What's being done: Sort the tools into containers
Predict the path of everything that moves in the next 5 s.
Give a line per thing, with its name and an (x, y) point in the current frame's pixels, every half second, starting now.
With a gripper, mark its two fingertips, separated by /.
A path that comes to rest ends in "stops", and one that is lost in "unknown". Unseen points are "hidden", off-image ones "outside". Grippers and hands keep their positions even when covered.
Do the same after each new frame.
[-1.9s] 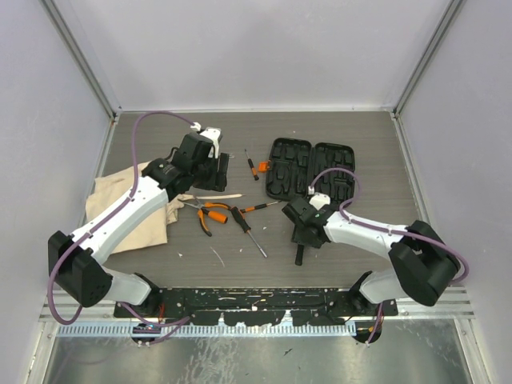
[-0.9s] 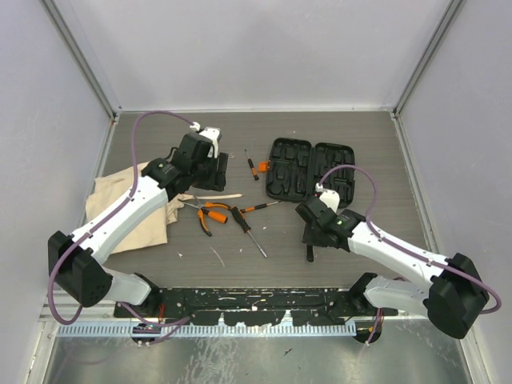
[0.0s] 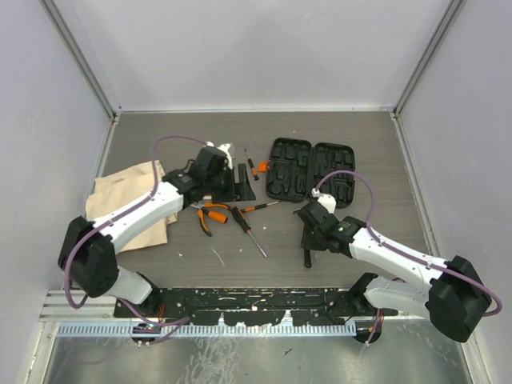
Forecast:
claw hammer with black handle: (306, 237) (305, 238) (305, 238) (305, 238) (296, 219) (271, 188) (252, 184) (245, 186) (243, 187) (240, 189) (237, 192)
black moulded tool case: (310, 172) (310, 172) (310, 172) (310, 172) (310, 172) (310, 172) (310, 172) (312, 172) (324, 184) (332, 200) (328, 208)
robot's left gripper: (236, 199)/(255, 197) (282, 223)/(300, 221) (294, 232)/(309, 230) (309, 228)/(310, 228) (305, 216)/(306, 215) (274, 175)/(275, 174) (255, 175)/(256, 175) (249, 178)/(250, 178) (247, 181)/(248, 180) (244, 180)/(245, 180) (242, 183)/(243, 183)
robot's right gripper: (303, 243)/(309, 243) (302, 242)/(307, 243) (301, 242)/(306, 243) (301, 241)/(306, 242) (309, 218)/(321, 222) (324, 192)/(337, 197) (306, 179)/(319, 181) (307, 177)/(318, 179) (321, 179)/(327, 180) (330, 207)/(335, 208) (318, 217)/(322, 217)

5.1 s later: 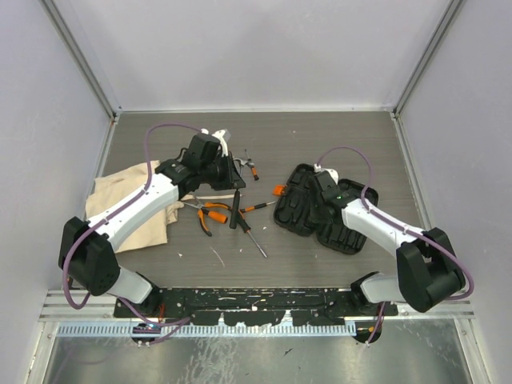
claw hammer with black handle: (237, 193) (240, 190) (245, 186) (244, 189) (243, 191) (241, 192) (244, 193) (255, 193) (268, 196) (283, 203) (286, 202)
black moulded tool case: (326, 209) (322, 210) (322, 210) (323, 209) (320, 209) (310, 211) (302, 210) stops
small black-and-orange screwdriver: (258, 206) (258, 203) (258, 203) (258, 203) (256, 205) (246, 209) (234, 209) stops
robot's left gripper: (242, 184)/(243, 184) (245, 182)/(246, 182) (250, 181)/(251, 181) (250, 184)/(251, 184) (249, 184)/(250, 184) (246, 185)/(247, 185) (245, 185)/(246, 185) (254, 189)/(255, 189) (276, 190)/(277, 190) (287, 194)/(288, 194) (289, 192)/(291, 191)
robot's right gripper: (313, 218)/(317, 218) (310, 214)/(323, 216) (318, 213)/(332, 218) (317, 209)/(328, 213) (318, 211)/(326, 213) (303, 214)/(311, 215) (295, 206)/(307, 208) (311, 198)/(325, 201) (321, 201)/(334, 206) (321, 205)/(335, 209) (320, 207)/(333, 210)

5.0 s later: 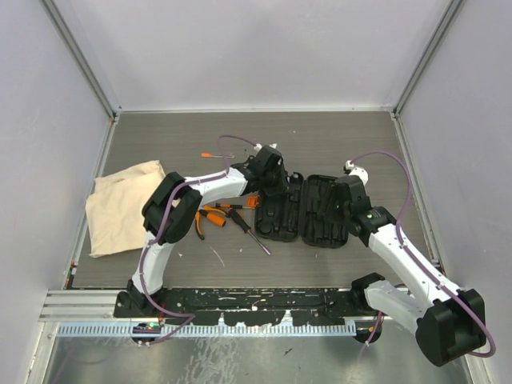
robot's left gripper: (288, 192)/(292, 191) (282, 189)/(294, 187) (267, 171)/(282, 171) (243, 199)/(254, 200) (253, 210)/(259, 211) (254, 225)/(259, 226) stops
robot's right gripper: (320, 207)/(333, 211) (319, 207)/(333, 211) (313, 207)/(327, 211) (296, 207)/(308, 210) (291, 200)/(302, 203) (291, 201)/(302, 204) (283, 207)/(291, 209) (282, 208)/(287, 209) (284, 204)/(289, 205) (285, 201)/(290, 202) (286, 190)/(291, 191)

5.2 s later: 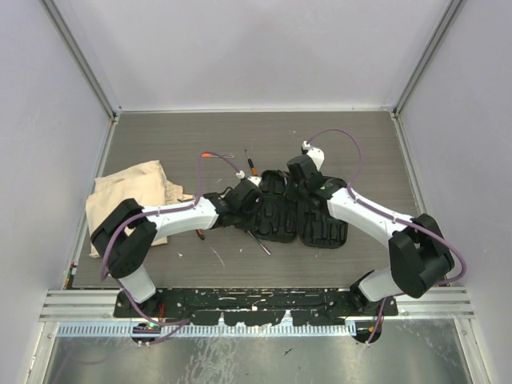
robot's left gripper: (254, 226)/(257, 227) (254, 226)/(257, 226) (253, 226)/(258, 227) (251, 225)/(259, 227) (248, 222)/(257, 224) (266, 219)/(277, 223) (275, 217)/(288, 222) (275, 220)/(282, 222) (273, 220)/(282, 224) (276, 220)/(284, 222) (280, 224)/(285, 226)
robot's right gripper: (286, 189)/(291, 191) (287, 205)/(291, 206) (281, 199)/(293, 201) (297, 187)/(308, 190) (294, 189)/(304, 192) (294, 179)/(300, 181) (286, 177)/(292, 178) (287, 178)/(292, 179) (288, 178)/(292, 179) stops

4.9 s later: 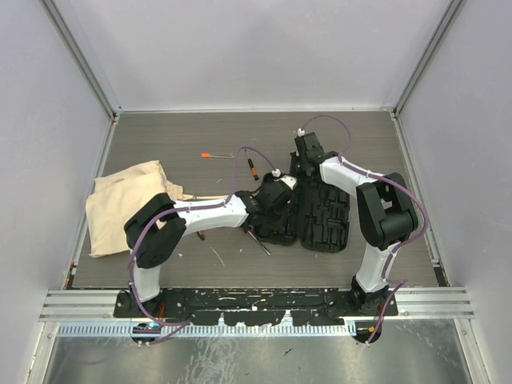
robot's left gripper: (280, 223)/(285, 225) (282, 223)/(284, 224) (284, 223)/(285, 223) (284, 223)/(285, 223) (279, 223)/(282, 224) (272, 199)/(278, 201) (228, 204)/(242, 207) (224, 212)/(242, 215) (225, 216)/(243, 217) (228, 218)/(246, 218) (231, 220)/(246, 220)
robot's right gripper: (289, 182)/(290, 183) (289, 182)/(289, 182) (290, 182)/(290, 182) (289, 185)/(289, 185) (288, 181)/(288, 181) (291, 170)/(297, 171) (300, 205)/(308, 206) (309, 206)/(317, 209) (317, 204)/(325, 207) (328, 200)/(337, 204) (327, 202)/(336, 206)

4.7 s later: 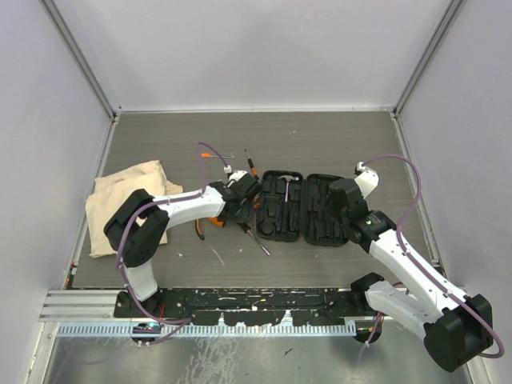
large black-handled screwdriver: (247, 230) (246, 233) (245, 227) (245, 221) (253, 217) (264, 211) (282, 204) (301, 198) (321, 196) (326, 201) (325, 203)
robot's left gripper: (229, 219)/(247, 219) (235, 219)/(246, 219) (236, 217)/(245, 217) (236, 206)/(245, 206) (244, 205)/(253, 205) (253, 200)/(262, 200) (262, 196)/(270, 196) (258, 187)/(275, 187) (244, 189)/(261, 188) (244, 193)/(261, 192) (243, 197)/(260, 196)
robot's right gripper: (328, 200)/(337, 205) (326, 203)/(335, 207) (325, 204)/(333, 208) (323, 203)/(332, 207) (286, 215)/(300, 215) (264, 222)/(274, 218) (263, 219)/(263, 218) (285, 209)/(286, 209) (321, 202)/(322, 202) (325, 207)/(325, 207) (325, 211)/(326, 212)

